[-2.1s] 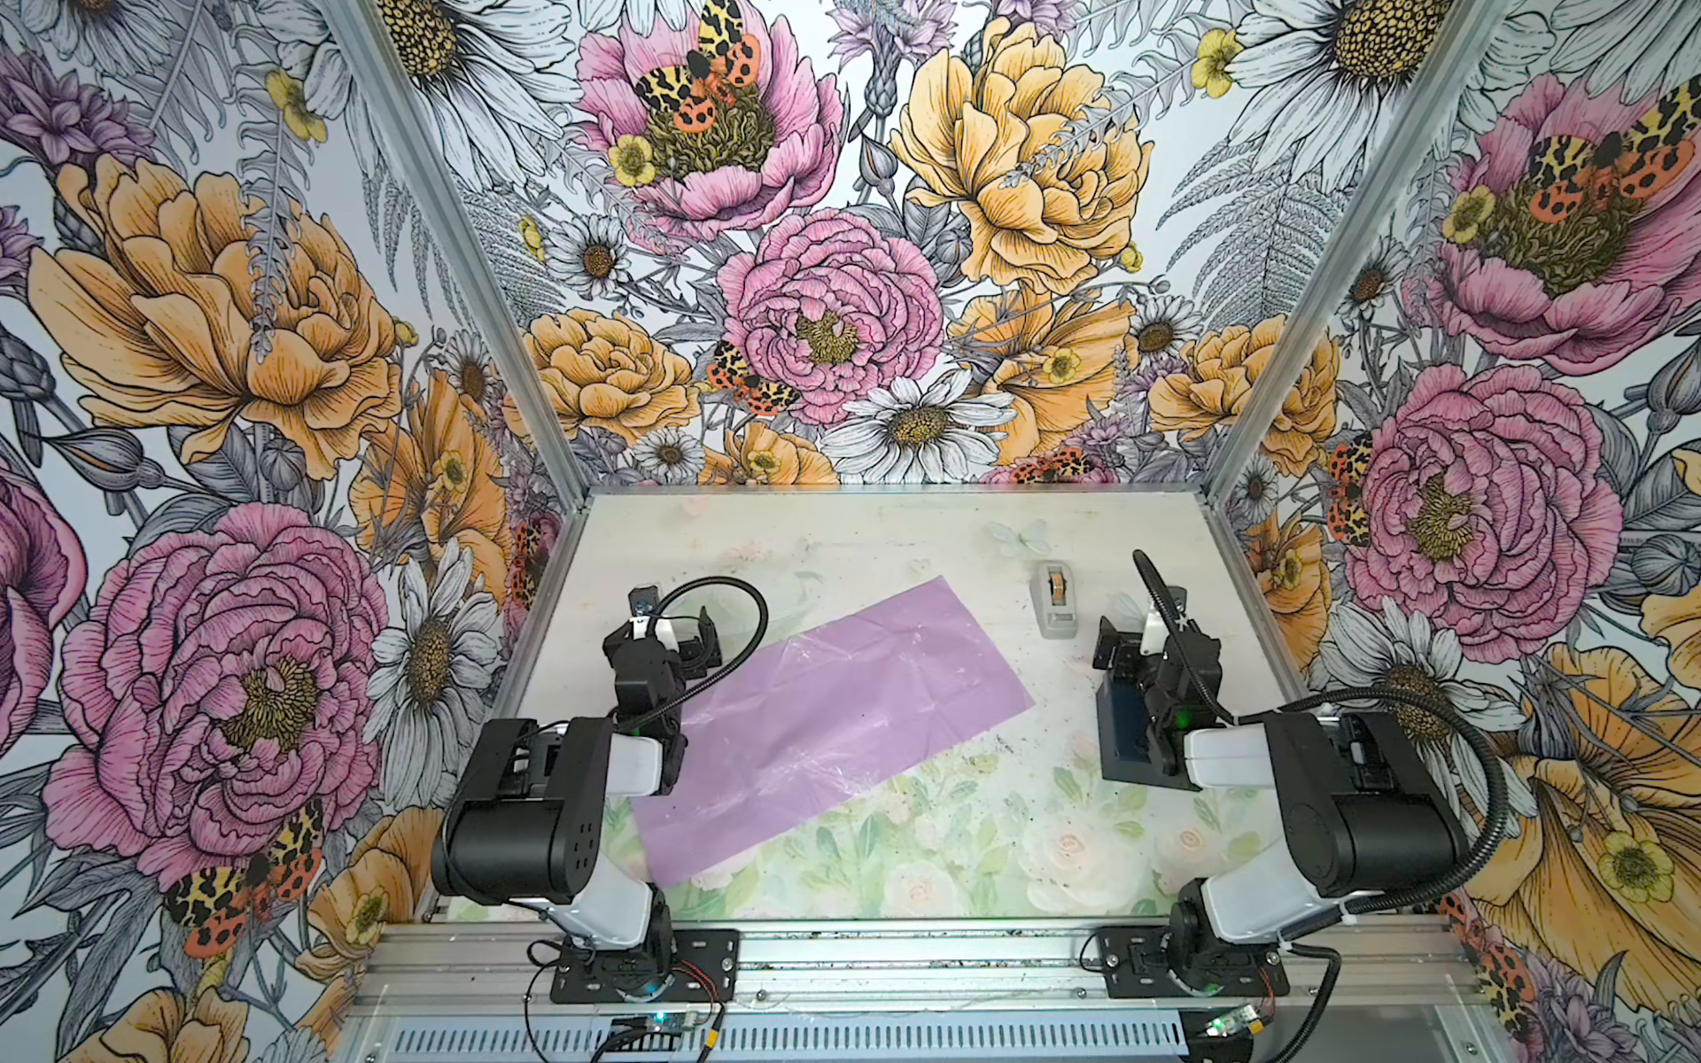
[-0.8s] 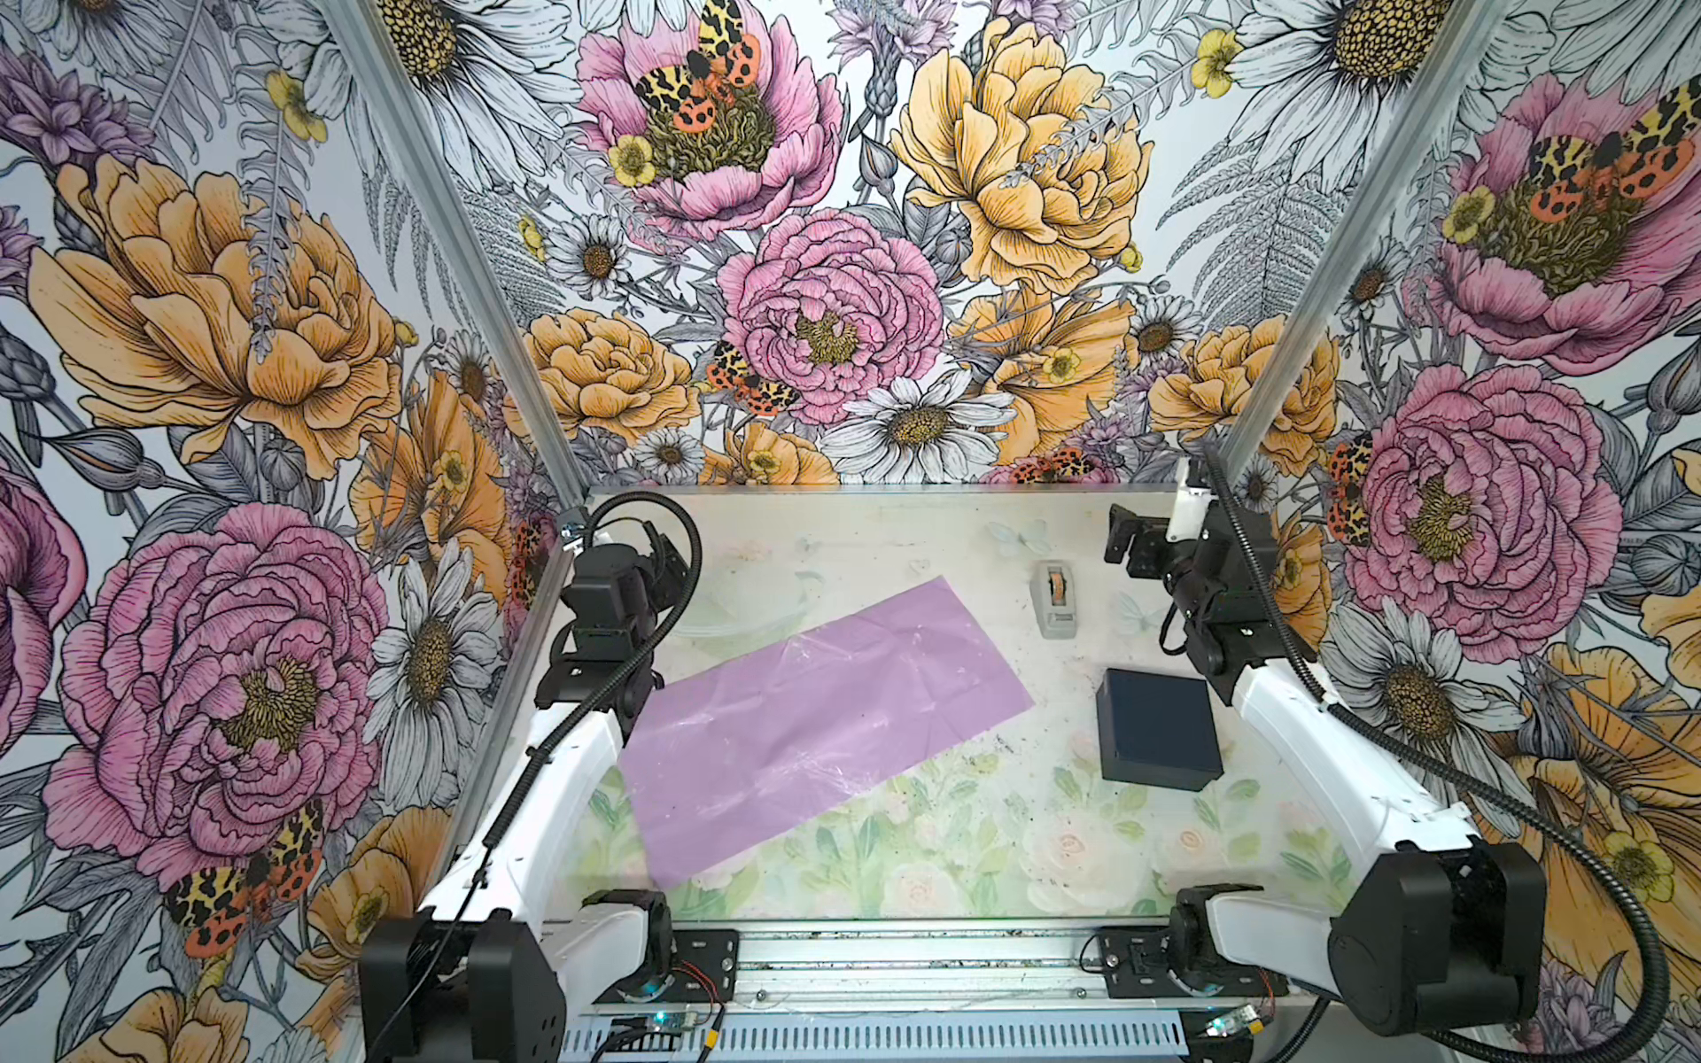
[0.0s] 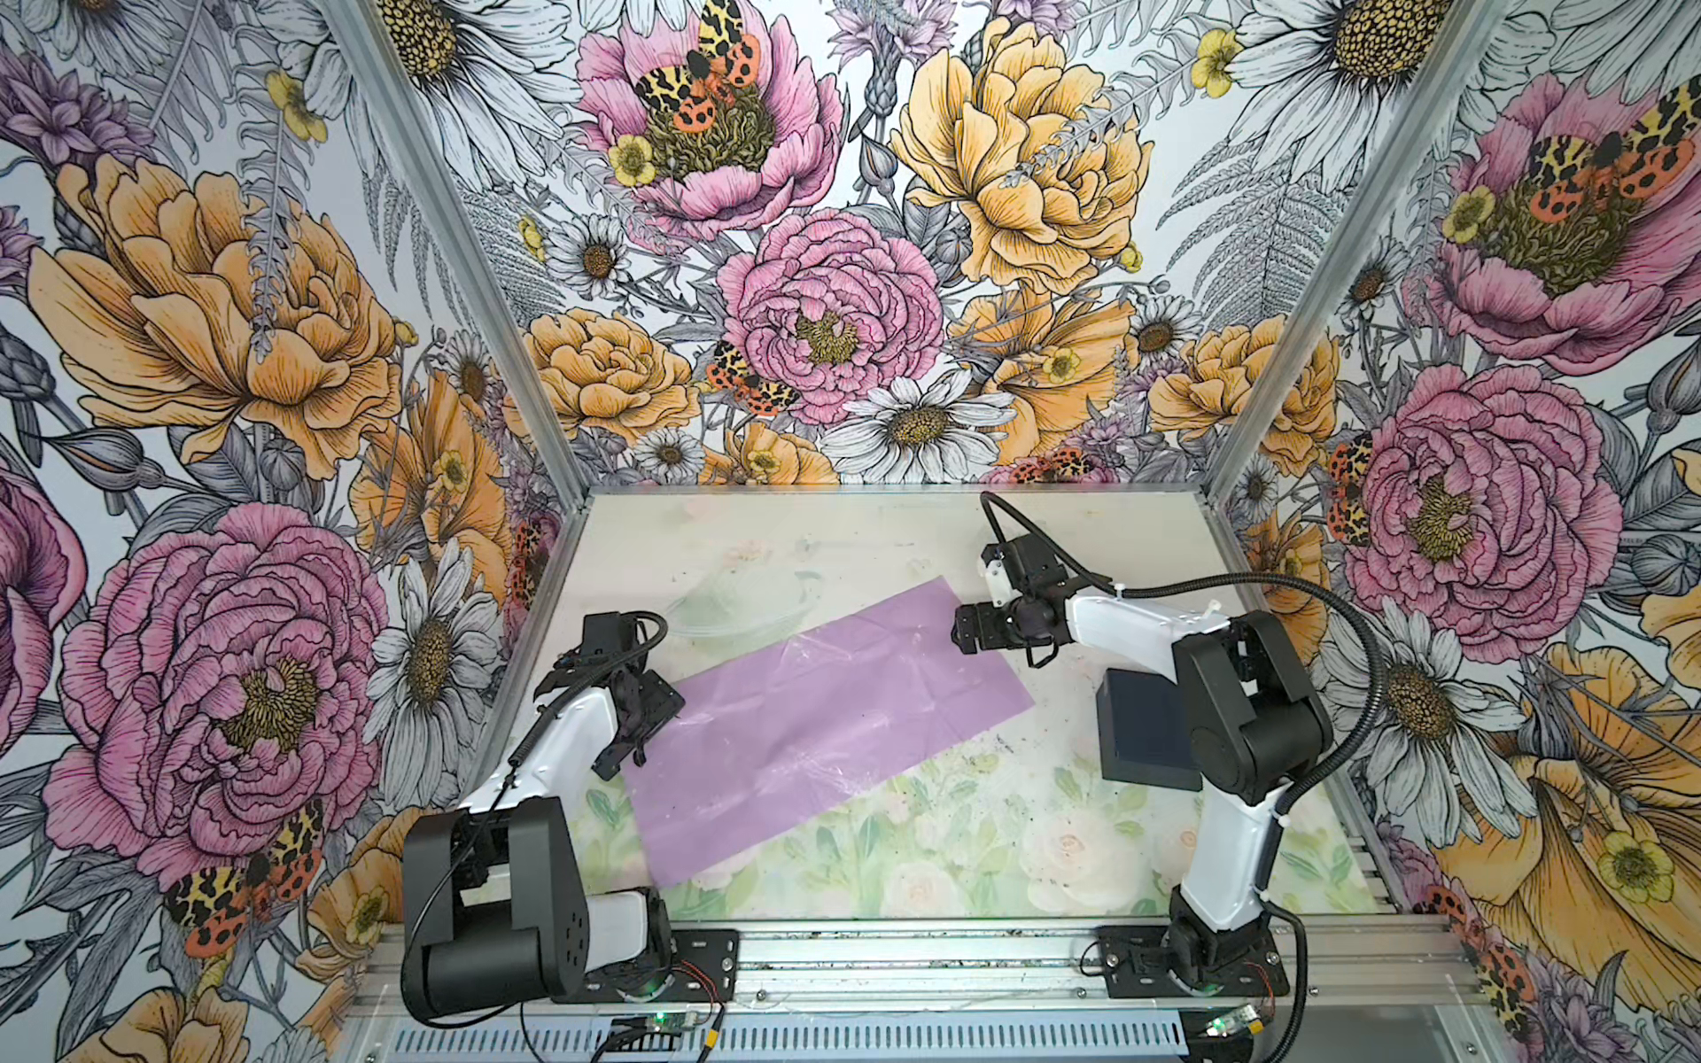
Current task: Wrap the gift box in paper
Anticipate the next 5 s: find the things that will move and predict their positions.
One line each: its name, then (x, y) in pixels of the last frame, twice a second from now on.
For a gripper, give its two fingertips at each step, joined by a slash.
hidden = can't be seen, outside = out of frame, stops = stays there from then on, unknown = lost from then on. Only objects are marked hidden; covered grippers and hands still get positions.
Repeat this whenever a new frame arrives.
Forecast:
purple and pink wrapping paper: (805, 720) (805, 720) (829, 707) (854, 695) (858, 694) (851, 693) stops
robot's left gripper: (614, 756)/(661, 710) (602, 776)/(645, 727) (633, 712)/(675, 674) (668, 653)/(711, 624) (638, 696)/(685, 661) (642, 701)/(689, 664) (687, 686)/(733, 654) (951, 642)/(997, 633) (1090, 697)/(1131, 695) (1103, 700)/(1131, 697) (1104, 688)/(1125, 686)
robot's right gripper: (955, 636)/(1006, 631) (954, 642)/(1005, 641) (978, 668)/(1031, 677) (1019, 683)/(1076, 704) (1016, 708)/(1074, 725) (994, 707)/(1047, 722) (1014, 695)/(1066, 717) (1196, 674)/(1244, 723) (1183, 702)/(1218, 745) (1170, 699)/(1200, 736) (1170, 698)/(1192, 724)

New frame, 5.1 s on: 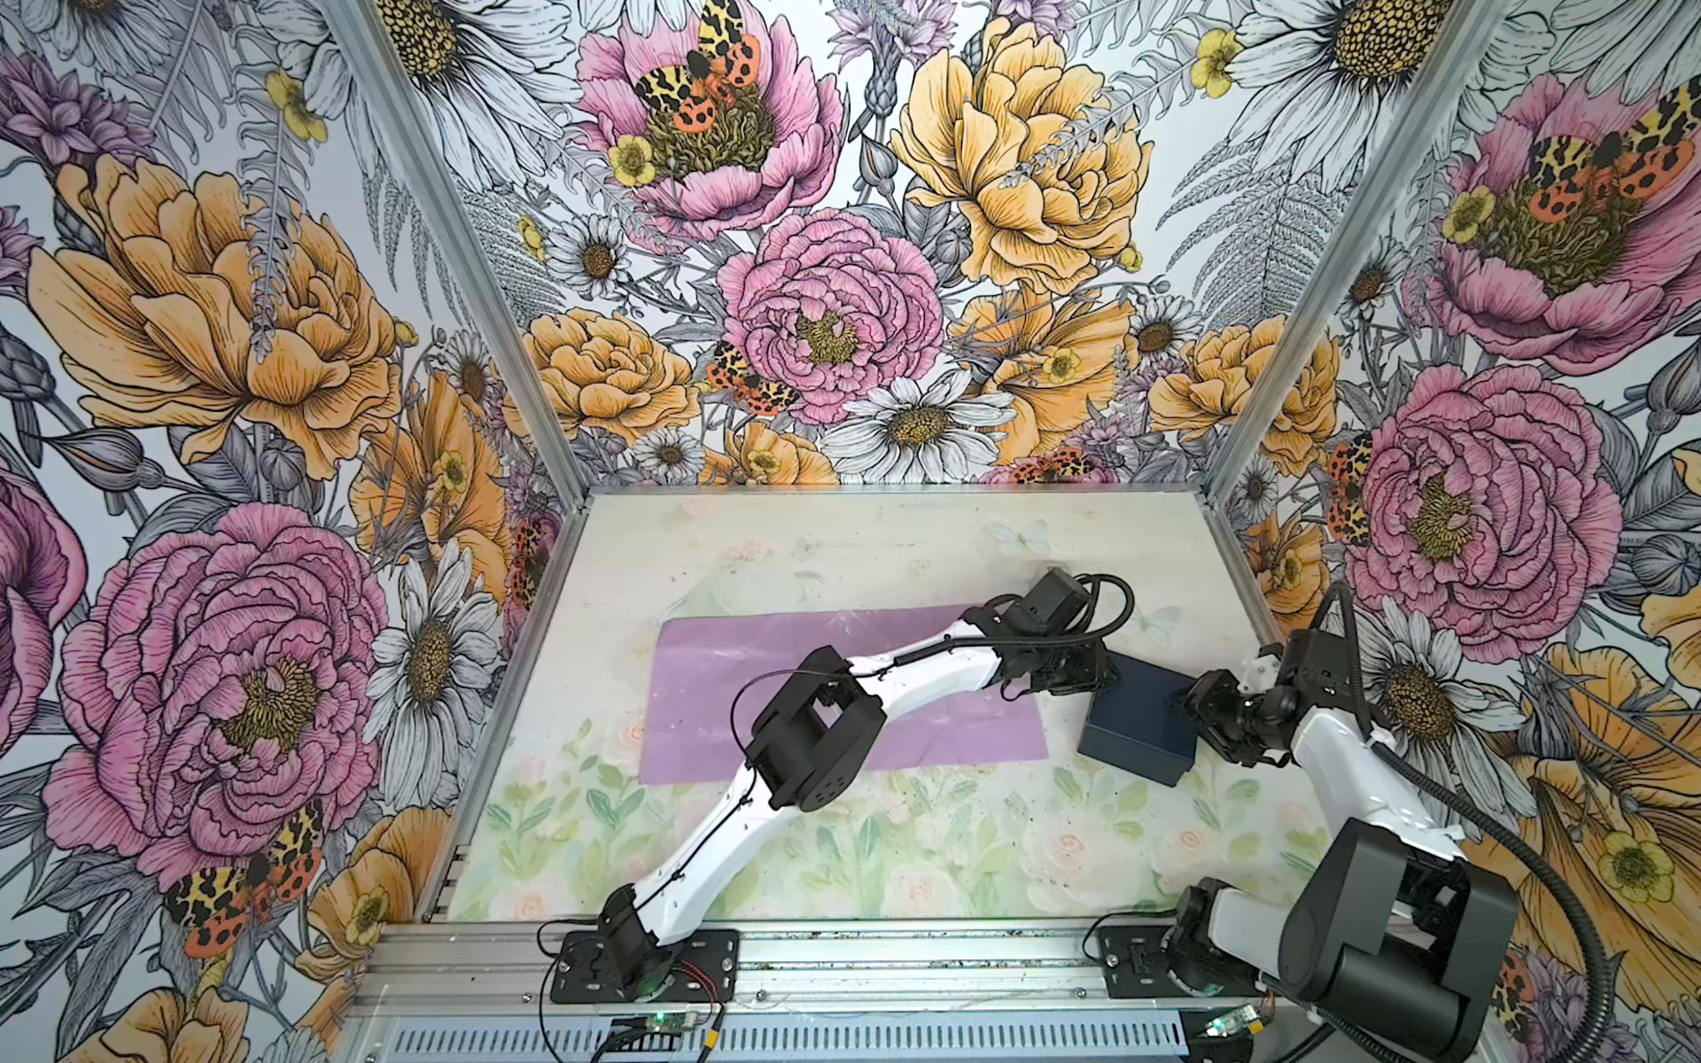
dark blue gift box: (1140, 718) (1111, 710) (1063, 696) (986, 687) (910, 678) (865, 672) (866, 672) (863, 673) (860, 676) stops
robot's left gripper: (1102, 685)/(1124, 682) (1074, 674)/(1096, 671) (1018, 667)/(1039, 663) (925, 666)/(945, 659) (828, 660)/(846, 651) (781, 658)/(809, 641) (792, 666)/(820, 645) (806, 670)/(834, 649) (807, 679)/(827, 665) stops
robot's right gripper: (1168, 698)/(1191, 723) (1141, 693)/(1163, 716) (1087, 673)/(1112, 692) (990, 666)/(1018, 678) (895, 640)/(923, 647) (872, 630)/(911, 641) (880, 640)/(928, 655) (872, 652)/(911, 664) (869, 654)/(907, 665) stops

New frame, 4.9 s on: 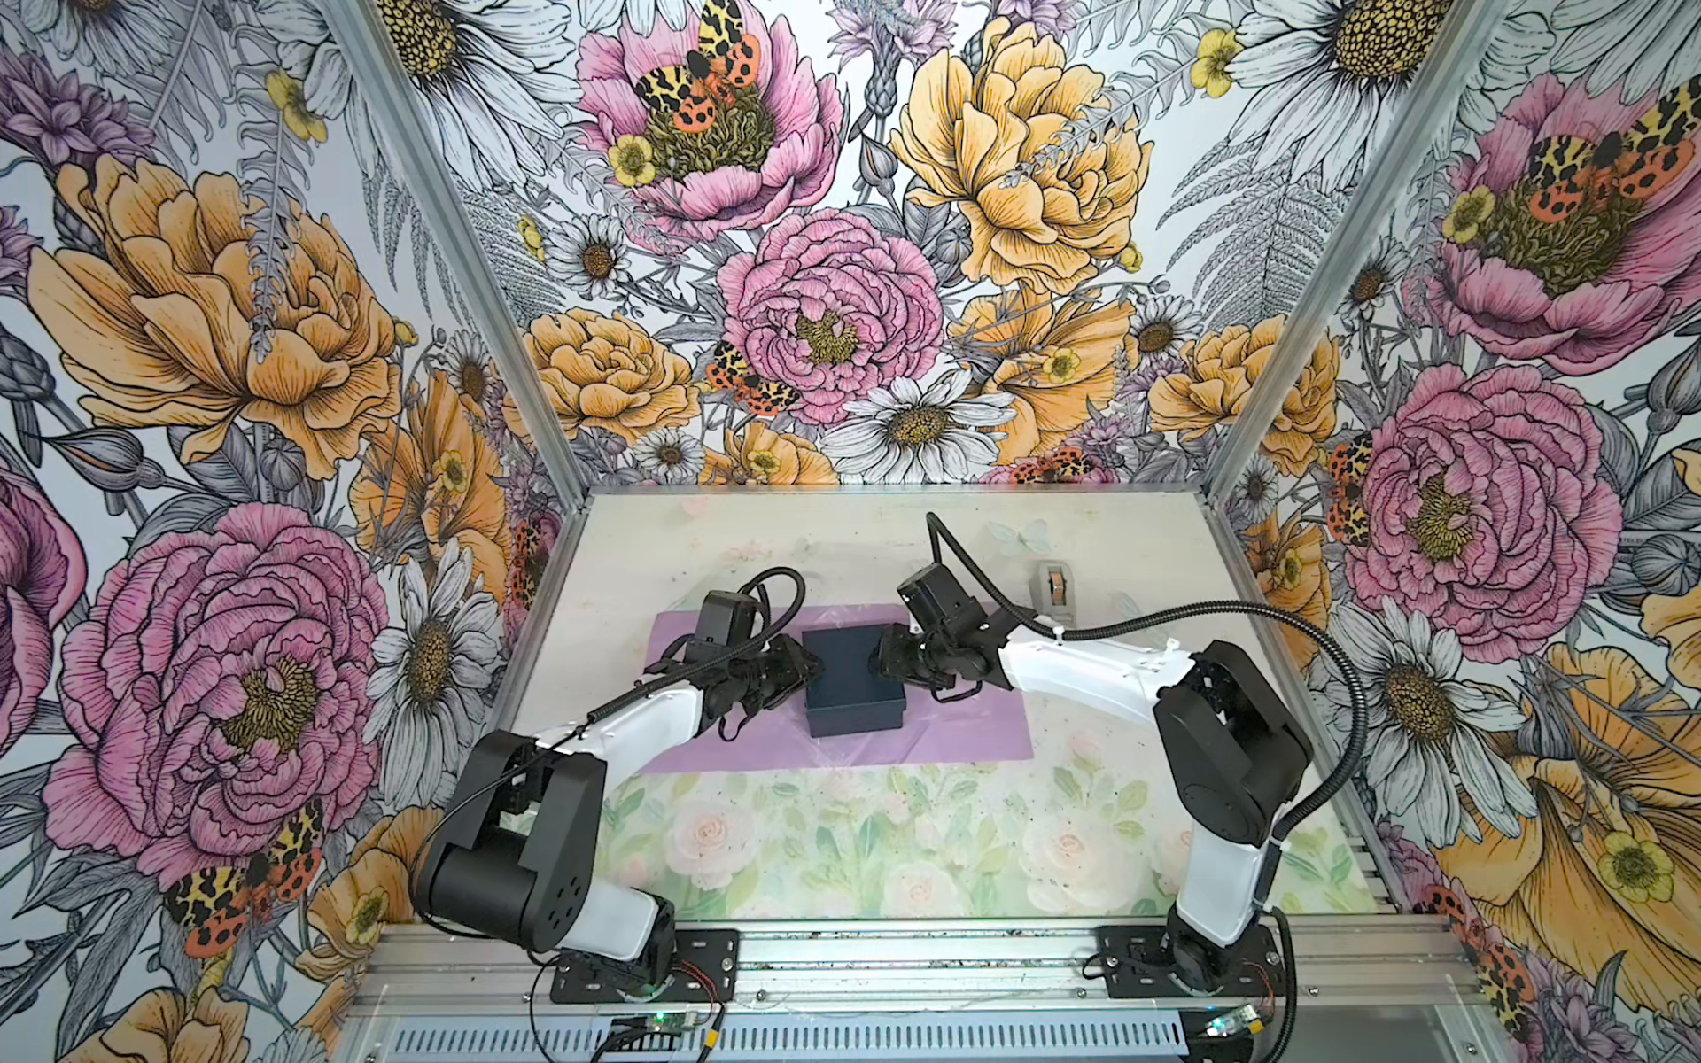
robot's left gripper: (806, 677)/(823, 665) (793, 665)/(809, 653) (785, 665)/(805, 650) (784, 664)/(800, 652) (783, 663)/(798, 651) (777, 657)/(793, 646) (766, 663)/(794, 643) (781, 665)/(805, 649) (801, 662)/(823, 648) stops
robot's right gripper: (870, 662)/(897, 669) (859, 660)/(887, 666) (852, 659)/(889, 667) (850, 656)/(877, 661) (848, 654)/(874, 659) (844, 649)/(870, 655) (857, 648)/(900, 657) (977, 685)/(1021, 705) (1021, 741)/(1069, 768) (1004, 720)/(1039, 750) (993, 680)/(1025, 707)

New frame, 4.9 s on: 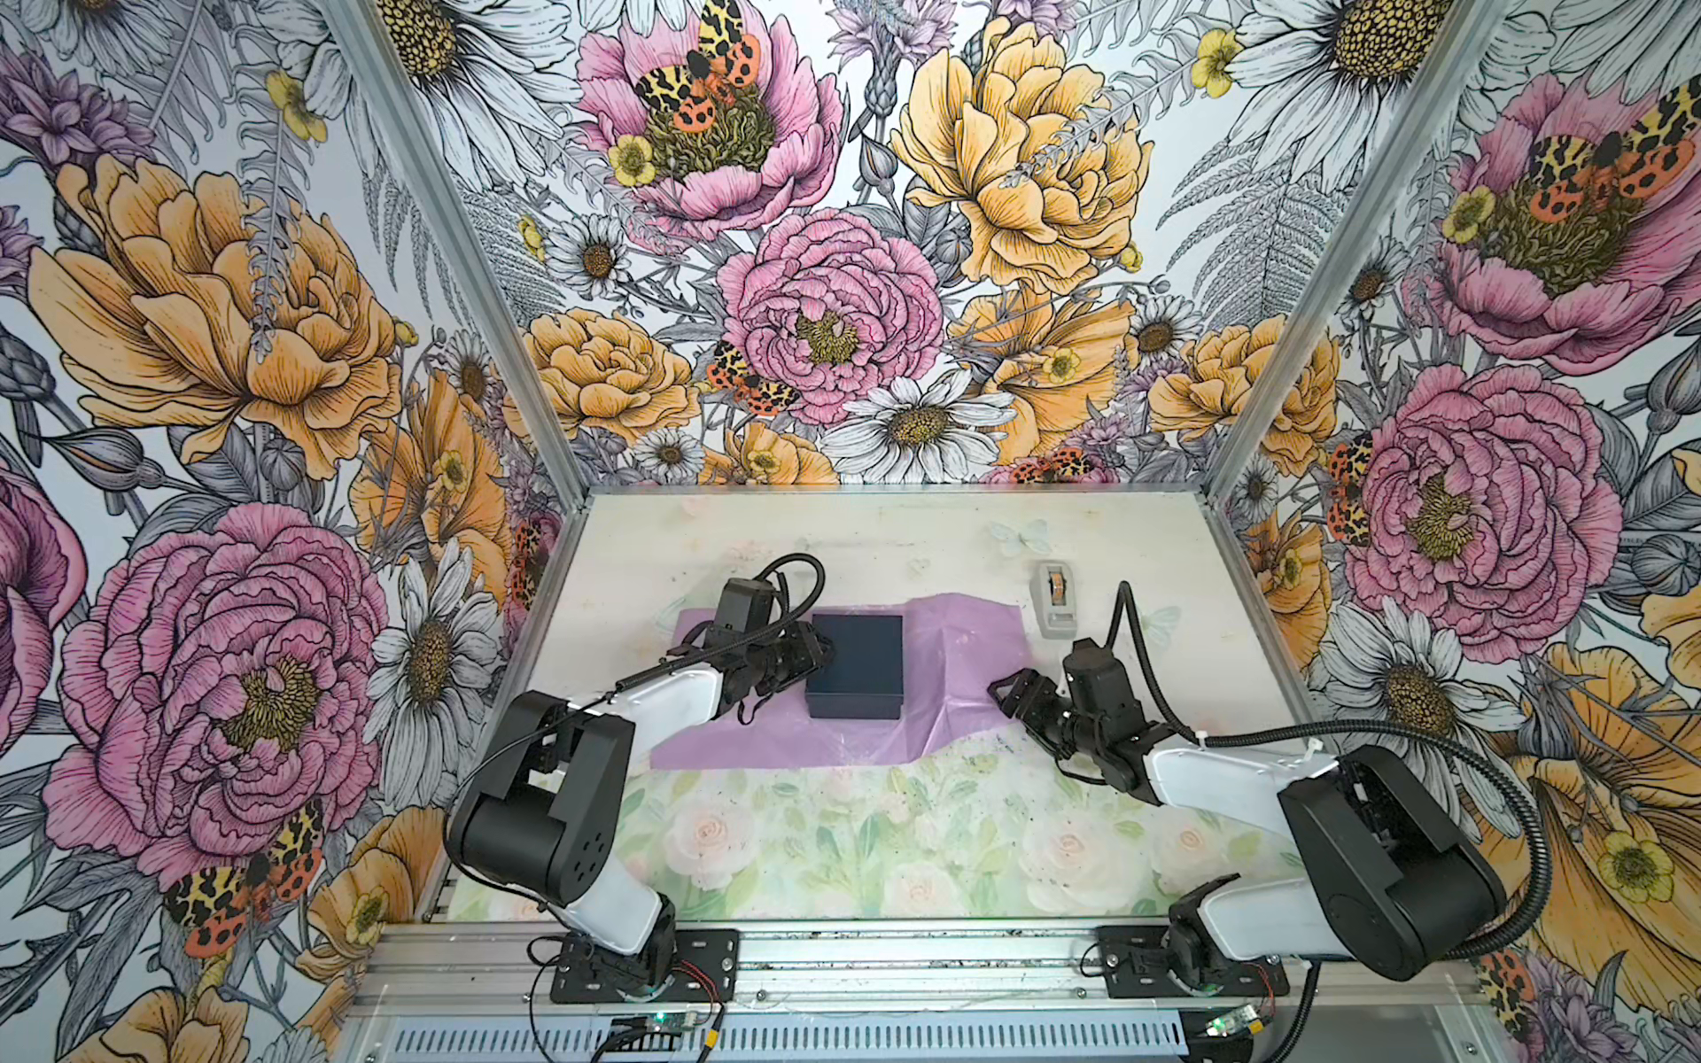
dark blue gift box: (856, 664) (856, 664) (860, 664) (866, 664) (901, 667) (898, 667) (897, 667) (896, 667) (896, 667) hidden hidden
robot's left gripper: (811, 661)/(833, 649) (811, 661)/(833, 649) (811, 661)/(833, 648) (824, 661)/(845, 649) (856, 662)/(877, 651) (841, 659)/(867, 644) (821, 627)/(848, 606) (840, 638)/(865, 618) (848, 643)/(861, 635) stops
robot's right gripper: (991, 688)/(1022, 716) (994, 658)/(1029, 676) (1010, 669)/(1029, 679) (1017, 654)/(1017, 654) (953, 625)/(953, 625) (899, 639)/(899, 639) (869, 659)/(869, 659) (863, 673)/(864, 673) (869, 640)/(901, 635) (923, 657)/(960, 660) (911, 668)/(947, 666)

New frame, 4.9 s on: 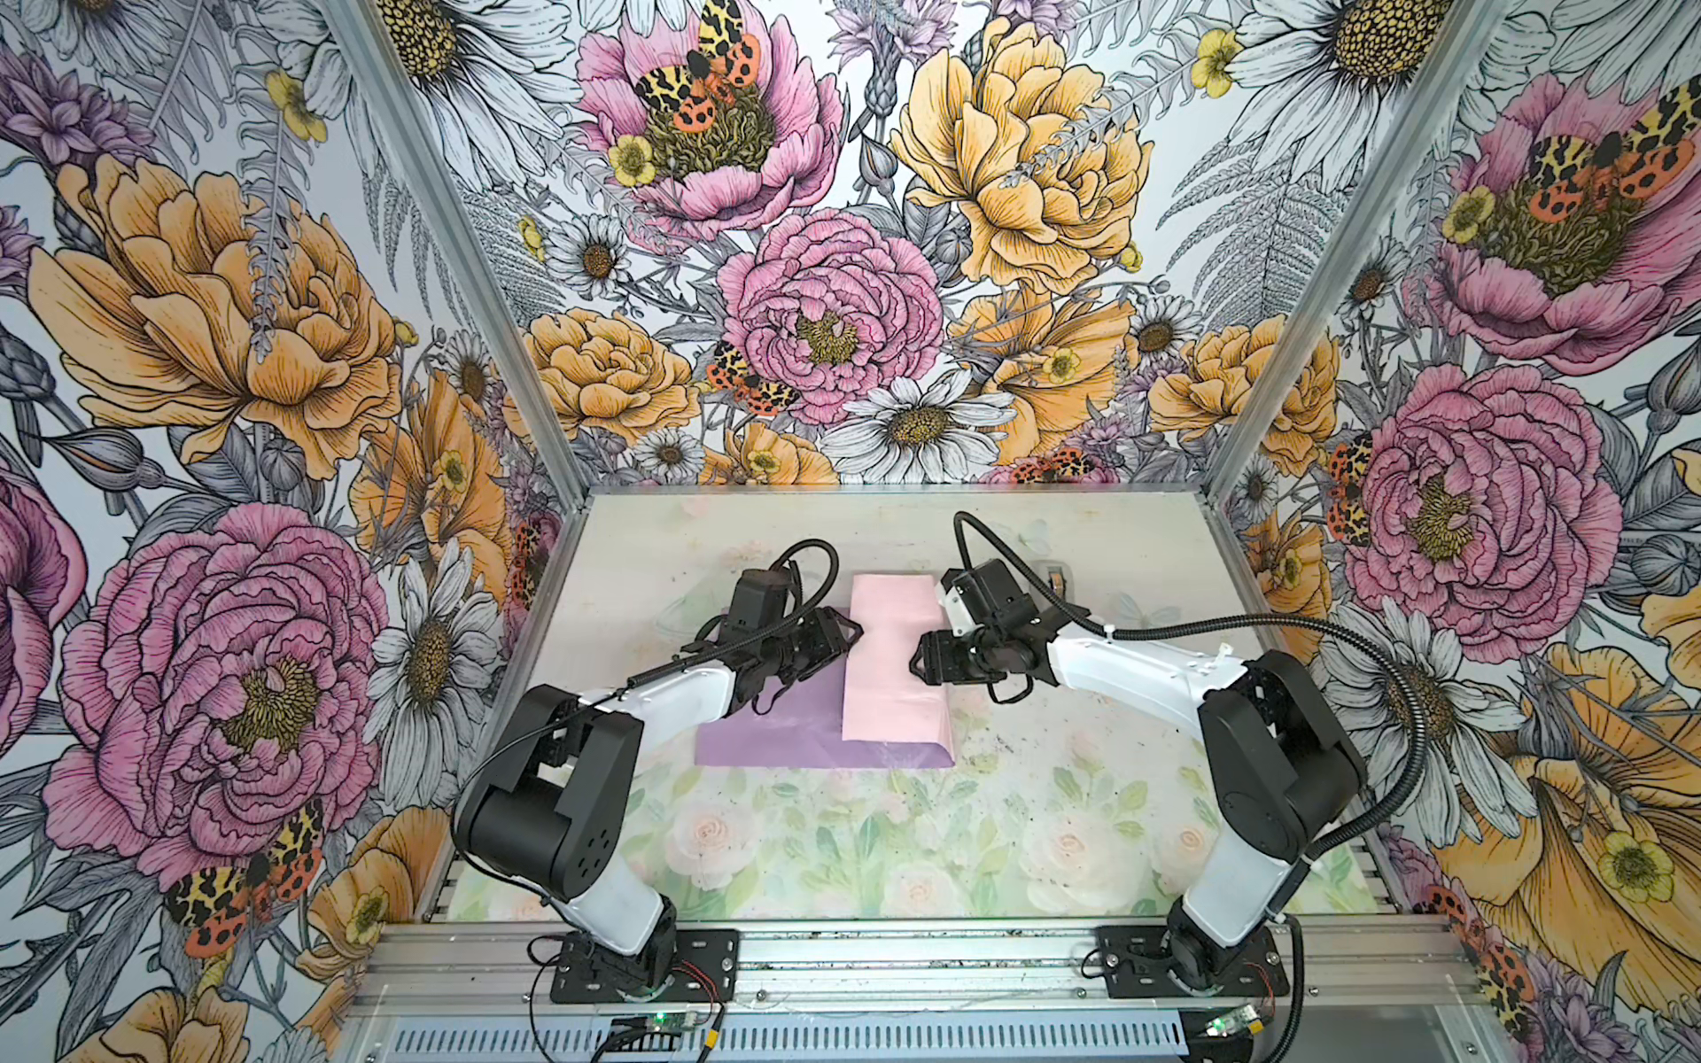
purple and pink wrapping paper: (835, 680) (839, 681) (848, 682) (853, 683) (853, 683) (853, 683) (860, 681) (881, 674) (907, 672) stops
robot's left gripper: (837, 647)/(861, 631) (855, 658)/(867, 650) (867, 664)/(882, 655) (754, 678)/(779, 656) (696, 787)/(725, 752) (722, 773)/(740, 748) (739, 748)/(739, 748) (824, 673)/(825, 673) (914, 710)/(915, 710) (931, 728)/(931, 729) (935, 731)/(935, 731)
robot's right gripper: (912, 668)/(947, 667) (914, 665)/(953, 663) (941, 656)/(977, 661) (938, 664)/(970, 666) (938, 664)/(970, 666) (938, 664)/(970, 665) (940, 665)/(971, 667) (939, 666)/(970, 666) (936, 667)/(964, 668) (940, 671)/(975, 677) (958, 645)/(994, 657)

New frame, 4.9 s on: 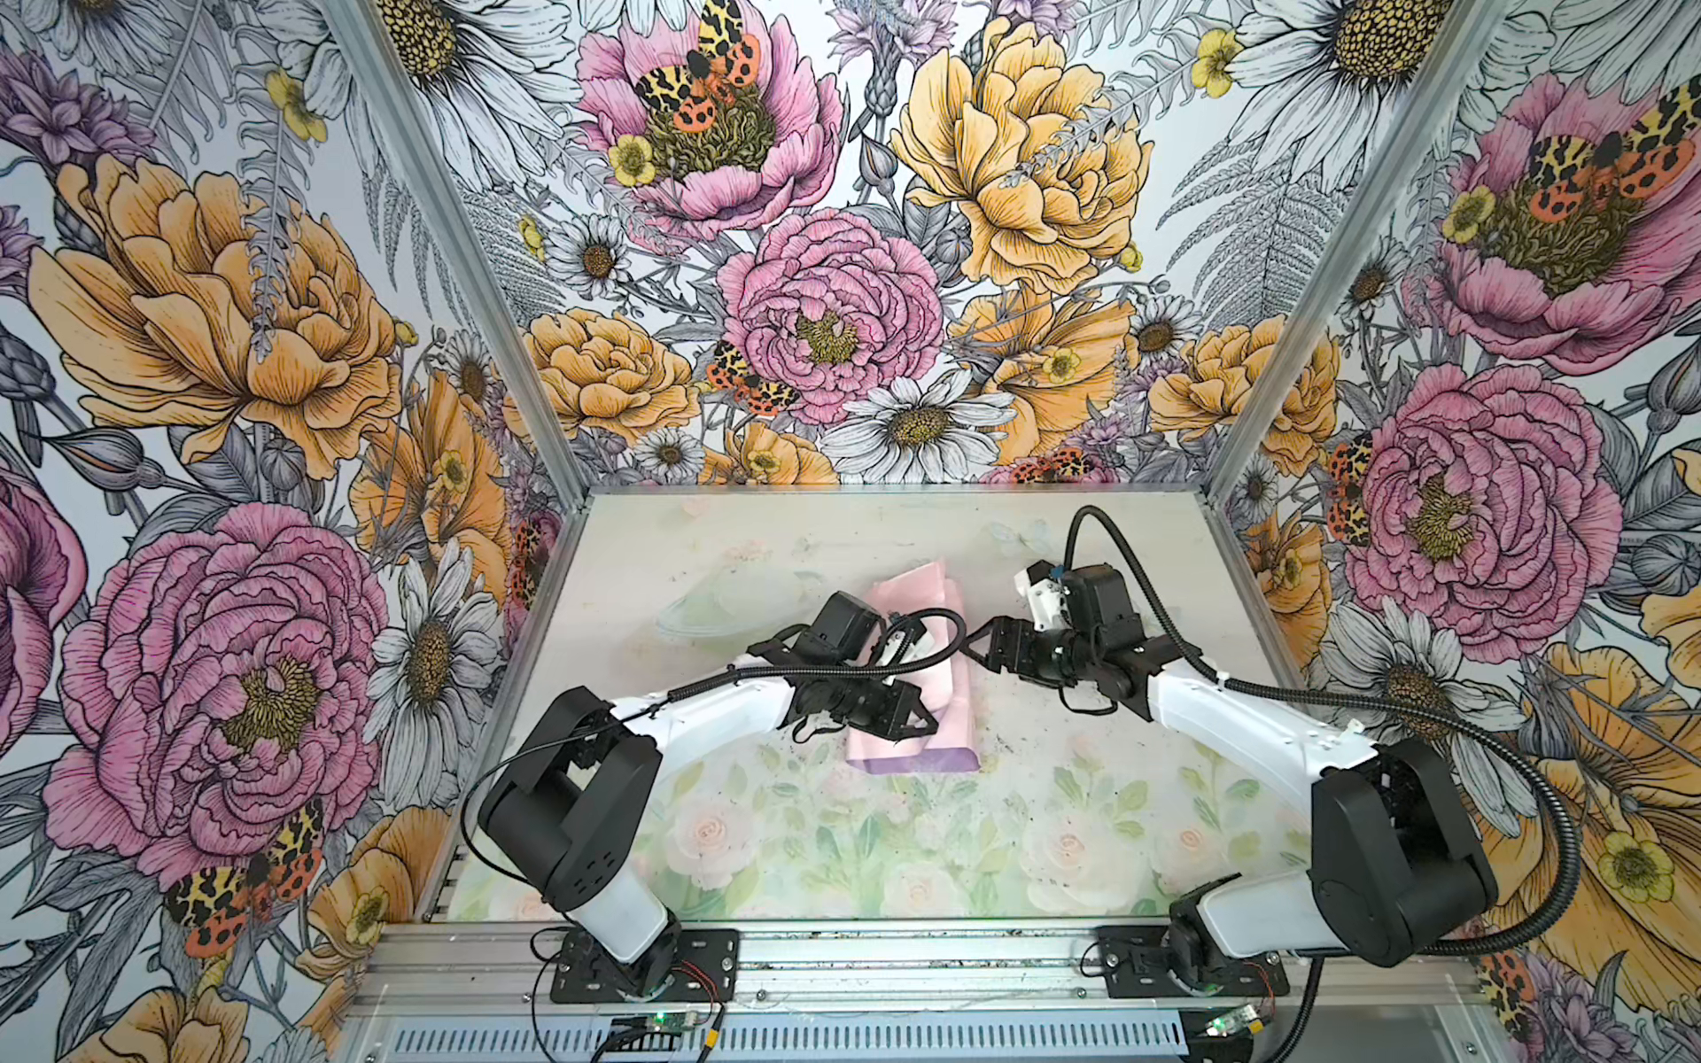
robot's left gripper: (934, 729)/(935, 729) (941, 734)/(942, 734) (939, 733)/(954, 738) (850, 649)/(884, 641) (852, 676)/(885, 661) (869, 676)/(900, 661) (860, 669)/(894, 651) (860, 666)/(885, 652) (864, 665)/(887, 653) (861, 663)/(882, 652) (834, 645)/(866, 629)
robot's right gripper: (961, 646)/(997, 658) (938, 657)/(986, 667) (939, 667)/(976, 673) (942, 668)/(973, 673) (939, 660)/(973, 667) (938, 655)/(971, 665) (950, 657)/(971, 662) (952, 655)/(986, 663) (951, 651)/(975, 657) (942, 650)/(957, 654) (939, 646)/(974, 654)

